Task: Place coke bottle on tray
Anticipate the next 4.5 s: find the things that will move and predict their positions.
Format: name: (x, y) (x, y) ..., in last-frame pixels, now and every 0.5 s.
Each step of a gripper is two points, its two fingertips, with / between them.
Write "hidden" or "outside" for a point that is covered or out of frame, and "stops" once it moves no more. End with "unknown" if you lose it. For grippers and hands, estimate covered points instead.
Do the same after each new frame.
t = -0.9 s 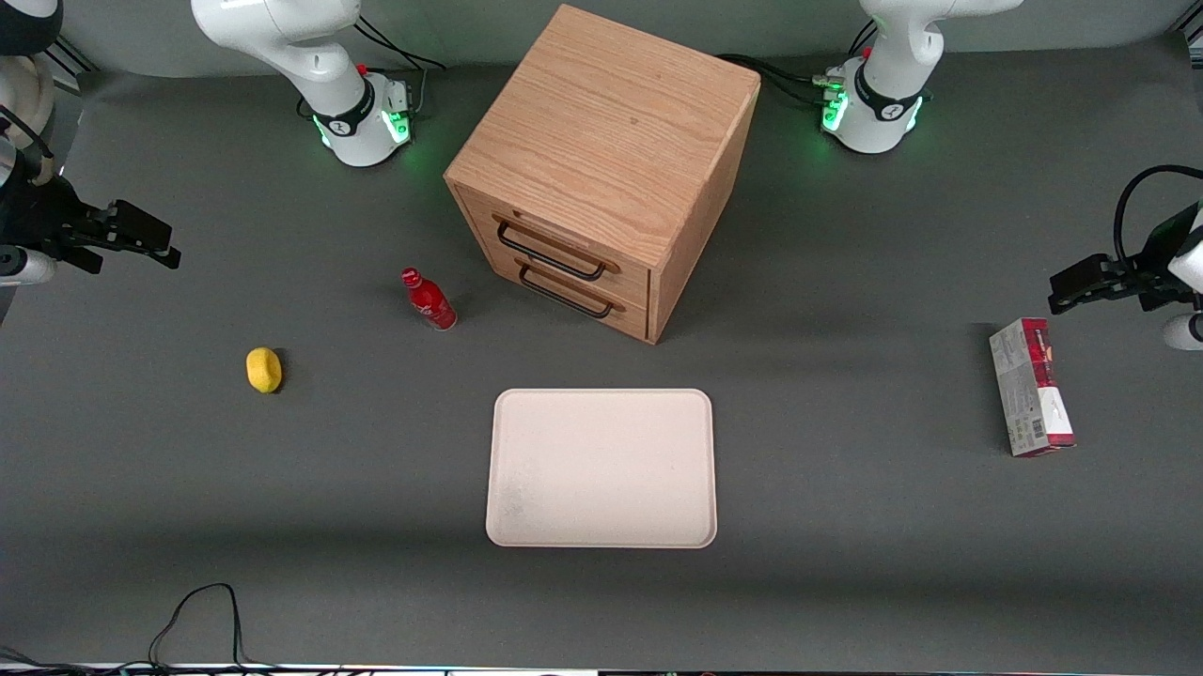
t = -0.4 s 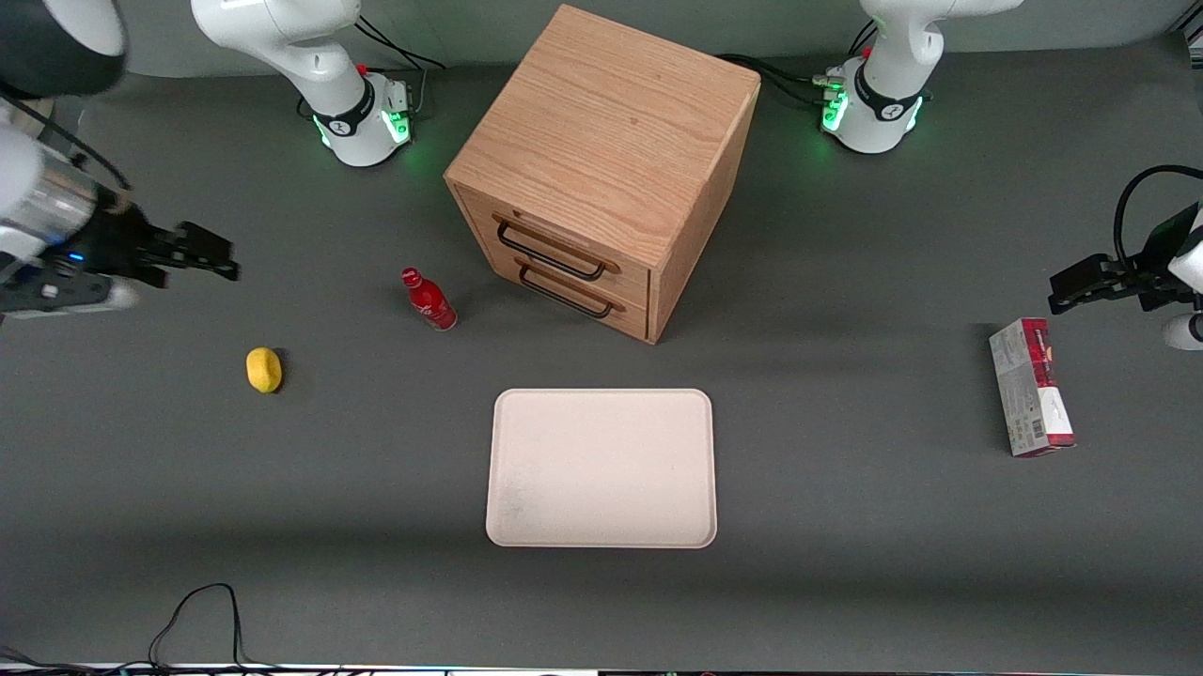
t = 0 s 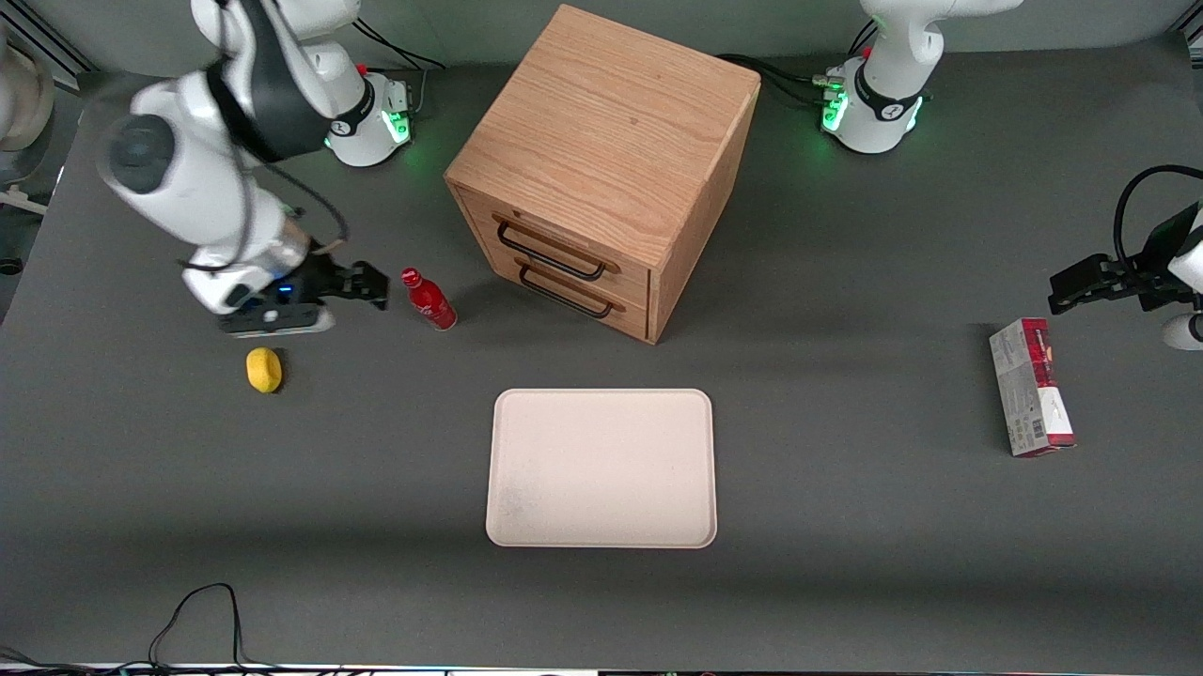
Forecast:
red coke bottle: (429, 300) (429, 300) (429, 300) (425, 307) (443, 359) (466, 421) (489, 483) (503, 508) (514, 505) (515, 505)
gripper: (324, 310)/(381, 305) (378, 298)/(429, 293) (390, 288)/(436, 282) (404, 292)/(421, 290) (359, 305)/(380, 303) (360, 367)/(383, 368) (458, 468)/(480, 470) (482, 495)/(502, 496) (468, 495)/(520, 497) (412, 476)/(477, 477)

